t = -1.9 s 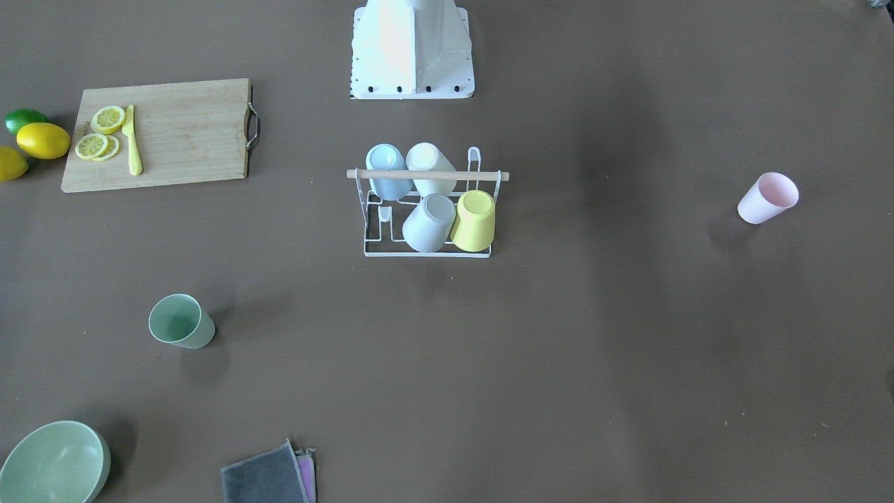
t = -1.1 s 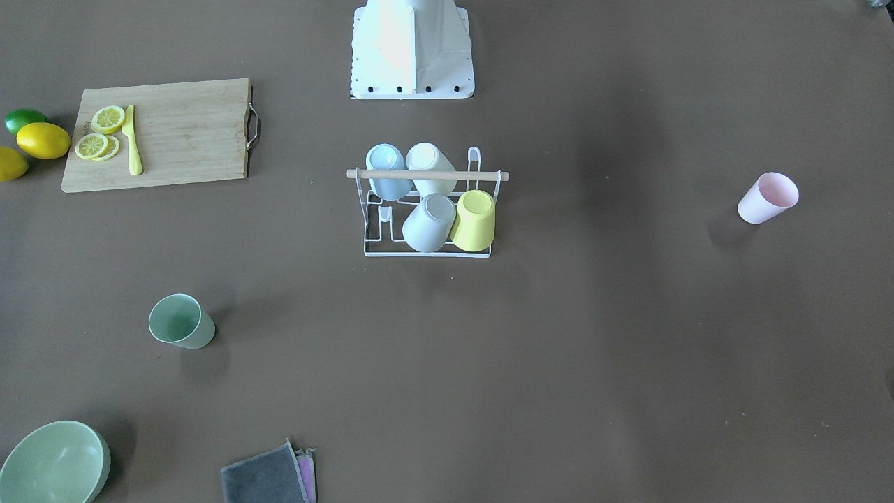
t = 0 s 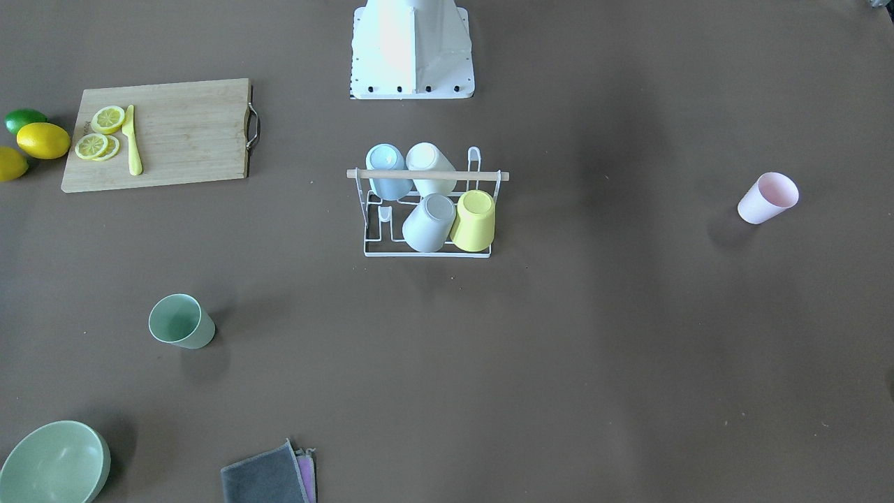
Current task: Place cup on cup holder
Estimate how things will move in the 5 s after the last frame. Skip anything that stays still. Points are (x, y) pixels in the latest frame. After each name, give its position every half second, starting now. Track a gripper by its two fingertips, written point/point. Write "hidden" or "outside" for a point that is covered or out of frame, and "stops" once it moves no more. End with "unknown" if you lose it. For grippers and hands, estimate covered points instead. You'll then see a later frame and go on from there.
robot's left gripper: outside outside outside/(885, 153) (891, 163)/(837, 162) (872, 134)/(818, 140) (849, 119)/(795, 128) (830, 124)/(776, 130) (818, 162)/(764, 150) (824, 200)/(774, 177) (817, 217)/(770, 192) (801, 219)/(756, 194)
robot's right gripper: outside outside outside outside outside outside (83, 246)/(19, 251) (108, 310)/(40, 314) (126, 372)/(54, 381) (138, 397)/(66, 412) (169, 392)/(102, 417)

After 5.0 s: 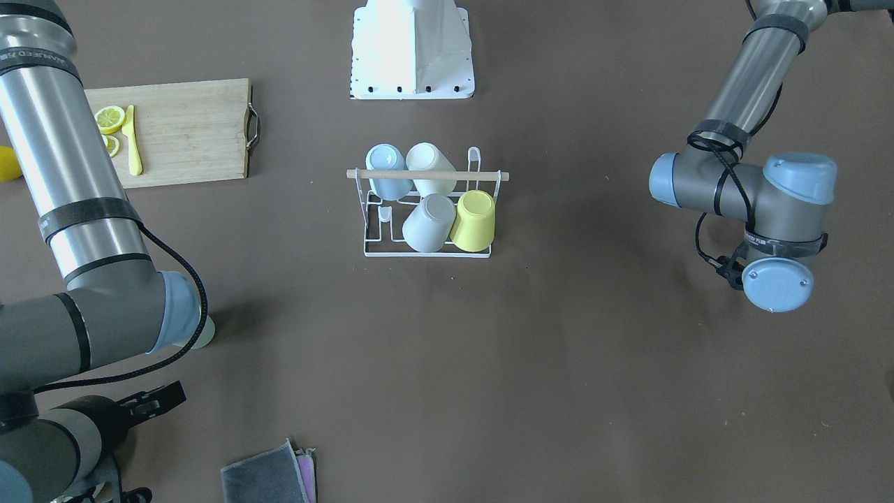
pink cup: hidden hidden hidden hidden hidden hidden hidden (758, 200) (702, 188) (640, 174) (581, 158)
mint green cup: (182, 321) hidden hidden hidden hidden hidden hidden hidden hidden hidden (192, 360)
robot's left gripper: (802, 220)/(757, 194) (802, 220)/(758, 193) (800, 219)/(757, 192) (798, 215)/(755, 189) (801, 210)/(758, 185) (805, 204)/(763, 180) (805, 200)/(767, 179) (792, 195)/(760, 177) (744, 184)/(715, 163) (671, 193)/(645, 167) (592, 172)/(566, 143)
robot's right gripper: (171, 392)/(103, 416) (191, 374)/(129, 399) (211, 358)/(152, 382) (226, 340)/(171, 363) (226, 325)/(173, 350) (215, 314)/(164, 341) (220, 310)/(170, 337) (214, 313)/(176, 334) (200, 328)/(161, 350) (215, 350)/(173, 374) (228, 355)/(183, 381)

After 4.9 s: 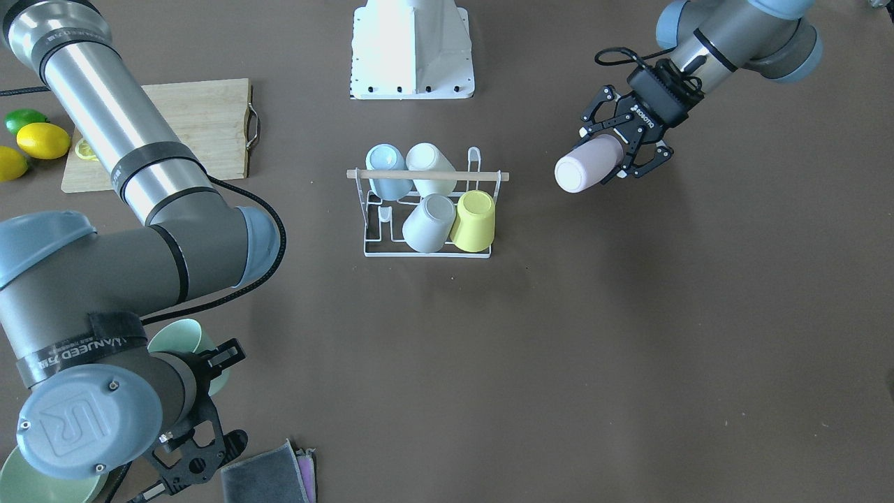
pink cup: (590, 163) (544, 134) (502, 108) (493, 117) (485, 125) (479, 132) (478, 136) (478, 140) (478, 143) (478, 146) (477, 156)
mint green cup: (189, 358) (209, 371) (230, 379) (258, 339) (286, 298) (313, 265) (341, 246) (364, 232) (380, 227) (396, 222) (396, 219)
robot's left gripper: (601, 181)/(575, 152) (562, 131)/(535, 101) (512, 129)/(481, 103) (496, 133)/(464, 112) (500, 140)/(466, 121) (492, 146)/(458, 125) (491, 151)/(458, 131) (491, 155)/(458, 135) (489, 161)/(456, 141) (489, 165)/(456, 145) (495, 165)/(451, 137)
robot's right gripper: (225, 357)/(180, 382) (233, 361)/(190, 390) (263, 370)/(224, 401) (292, 344)/(259, 379) (307, 306)/(278, 345) (345, 235)/(327, 278) (363, 201)/(350, 248) (395, 227)/(377, 273) (416, 219)/(400, 262) (424, 207)/(409, 248) (417, 204)/(403, 244)

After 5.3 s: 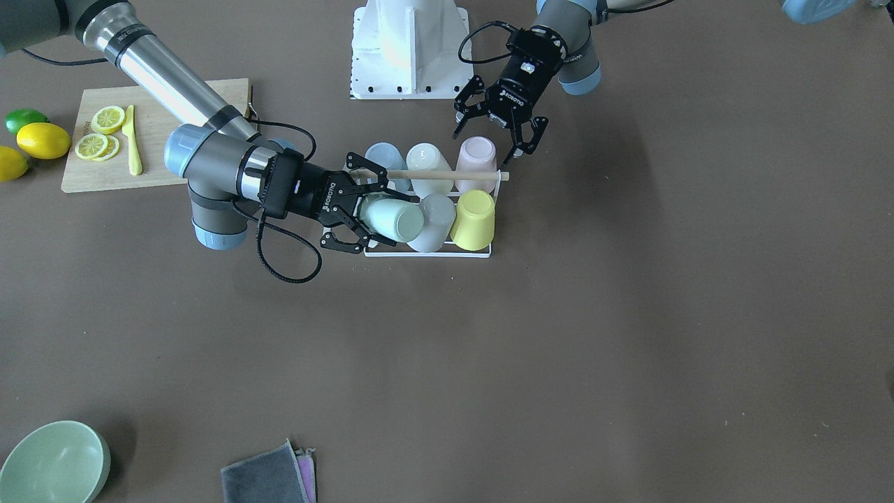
robot's left gripper: (505, 165)/(460, 138) (552, 156)/(508, 129) (601, 183)/(558, 160) (714, 214)/(665, 201) (820, 199)/(775, 200) outside/(889, 166) outside outside outside outside outside
robot's right gripper: (412, 203)/(398, 243) (406, 204)/(393, 244) (393, 200)/(374, 256) (360, 243)/(333, 304) (334, 318)/(290, 369) (281, 311)/(228, 340) (188, 218)/(138, 236) (102, 164)/(46, 171) outside outside outside

